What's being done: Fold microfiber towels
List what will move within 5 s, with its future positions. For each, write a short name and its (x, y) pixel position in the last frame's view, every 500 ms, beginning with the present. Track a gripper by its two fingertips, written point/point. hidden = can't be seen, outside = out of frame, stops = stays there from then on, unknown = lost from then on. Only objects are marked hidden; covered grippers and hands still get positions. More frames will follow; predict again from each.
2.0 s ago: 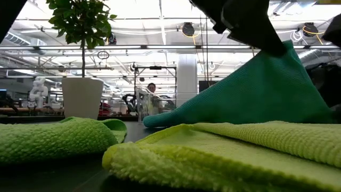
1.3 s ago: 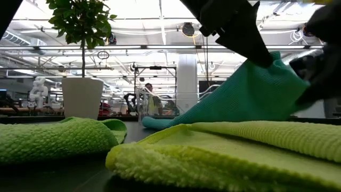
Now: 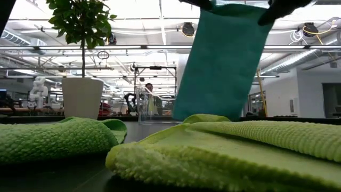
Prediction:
teal microfiber towel: (221, 64) (234, 64) (236, 72) (228, 87) (216, 97) (215, 106) (218, 115) (217, 117) (217, 119) (216, 119) (216, 113)
left gripper: (209, 10)/(213, 6) (218, 2)/(222, 1) (211, 14)/(216, 10) (196, 50)/(200, 46) (170, 74)/(174, 71) (152, 96)/(155, 92) (136, 118)/(139, 115) (145, 120)/(147, 117) (153, 122)/(156, 119) (161, 117)/(164, 114) (162, 116)/(165, 113)
right gripper: (259, 24)/(264, 19) (284, 32)/(288, 27) (275, 46)/(277, 40) (254, 61)/(255, 55) (232, 67)/(235, 63) (232, 85)/(234, 81) (238, 107)/(237, 102) (227, 99)/(226, 95) (216, 91)/(214, 88) (236, 118)/(225, 111) (231, 110)/(230, 101)

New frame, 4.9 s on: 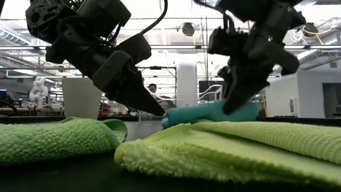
teal microfiber towel: (213, 116) (228, 102) (264, 108) (285, 112) (285, 112) (285, 112) (285, 112) (289, 113) (296, 115) (298, 116) (298, 117)
yellow-green microfiber towel: (246, 152) (246, 152) (249, 152) (250, 152) (250, 152) (250, 152) (250, 152) (255, 151) (263, 150) (266, 149) (266, 149)
left gripper: (163, 116)/(165, 113) (160, 115)/(163, 111) (162, 112)/(165, 107) (166, 96)/(168, 91) (201, 75)/(199, 77) (252, 75)/(240, 89) (253, 81)/(236, 96) (244, 104)/(232, 114) (241, 129)/(236, 131) (245, 129)/(240, 132) (246, 129)/(241, 132)
right gripper: (226, 114)/(225, 106) (249, 92)/(250, 84) (307, 101)/(297, 95) (340, 94)/(308, 93) (336, 84)/(283, 86) (330, 97)/(285, 95) (330, 88)/(281, 89) (319, 76)/(267, 79) (306, 75)/(254, 79) (299, 88)/(250, 93) (289, 104)/(249, 112)

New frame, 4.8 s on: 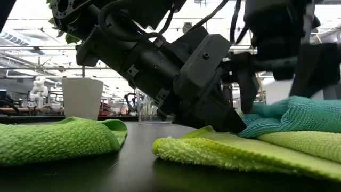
teal microfiber towel: (298, 117) (298, 117) (298, 117) (294, 116) (288, 113) (279, 102) (277, 105) (274, 106) (273, 109) stops
yellow-green microfiber towel: (266, 149) (266, 149) (266, 149) (263, 148) stops
left gripper: (246, 129)/(241, 132) (246, 129)/(241, 132) (245, 129)/(239, 132) (238, 129)/(233, 131) (231, 128)/(227, 131) (230, 125)/(225, 129) (230, 125)/(225, 129) (230, 126)/(225, 129) stops
right gripper: (291, 104)/(246, 113) (286, 105)/(252, 110) (281, 104)/(258, 106) (275, 100)/(261, 101) (277, 92)/(268, 90) (301, 71)/(276, 69) (293, 74)/(244, 90) (286, 87)/(264, 85) (291, 96)/(278, 94) (295, 99)/(283, 98) (297, 102)/(286, 100)

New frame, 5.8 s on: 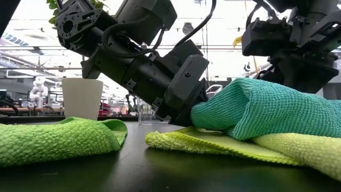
teal microfiber towel: (272, 110) (272, 110) (272, 110) (272, 110) (272, 110) (273, 110) (276, 109) (279, 108) (282, 108) stops
left gripper: (228, 126)/(223, 130) (228, 126)/(223, 130) (228, 126)/(223, 130) (228, 126)/(223, 130) (228, 126)/(223, 130) (228, 126)/(223, 130) (227, 126)/(223, 130) (226, 126)/(222, 129) (226, 125)/(221, 129) (223, 123)/(219, 127) (224, 91)/(221, 95)
right gripper: (301, 106)/(292, 104) (297, 103)/(289, 102) (297, 102)/(289, 101) (300, 102)/(292, 101) (303, 103)/(295, 102) (307, 106)/(299, 105) (319, 109)/(311, 108) (329, 109)/(321, 107) (335, 106)/(328, 103) (334, 88)/(327, 84) (335, 91)/(328, 87)

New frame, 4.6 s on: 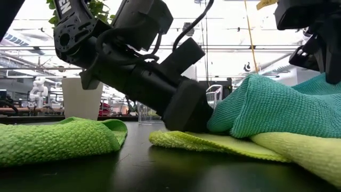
teal microfiber towel: (285, 108) (283, 108) (283, 108) (282, 108) (282, 108) (281, 109) (279, 111) (277, 112) (274, 111) (270, 111) (271, 106)
yellow-green microfiber towel: (263, 147) (261, 146) (261, 146) (261, 146) (261, 146) (261, 147) (260, 147) (258, 148) (256, 148) (253, 148) (253, 147)
left gripper: (222, 123)/(218, 127) (224, 83)/(221, 86) (213, 92)/(208, 98) (229, 81)/(225, 88) (247, 73)/(243, 80) (248, 66)/(244, 75) (249, 48)/(243, 63) (250, 35)/(241, 54) (246, 41)/(238, 63) (243, 47)/(235, 71) (263, 46)/(250, 66)
right gripper: (334, 84)/(326, 79) (336, 93)/(328, 89) (335, 103)/(328, 98) (333, 94)/(326, 88) (328, 89)/(322, 84) (325, 93)/(322, 88) (334, 106)/(332, 103) (340, 118)/(340, 115) stops

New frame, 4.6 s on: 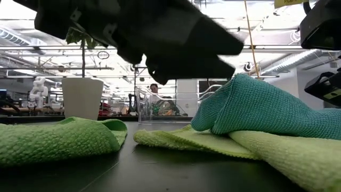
teal microfiber towel: (269, 110) (272, 105) (276, 99) (286, 81) (287, 74) (283, 85) (280, 100) (277, 112) stops
left gripper: (242, 48)/(234, 73) (268, 46)/(253, 64) (289, 43)/(274, 55) (289, 18)/(284, 26) (285, 3)/(280, 10) (266, 27)/(261, 36) (238, 67)/(234, 76) (215, 88)/(213, 98) (224, 41)/(225, 55) (250, 34)/(248, 45) (258, 66)/(255, 72)
right gripper: (340, 120)/(340, 117) (340, 119)/(340, 116) (340, 112)/(340, 109) outside outside outside outside (339, 109)/(327, 106) (340, 108)/(316, 105) (324, 97)/(305, 94) (281, 73)/(285, 65)

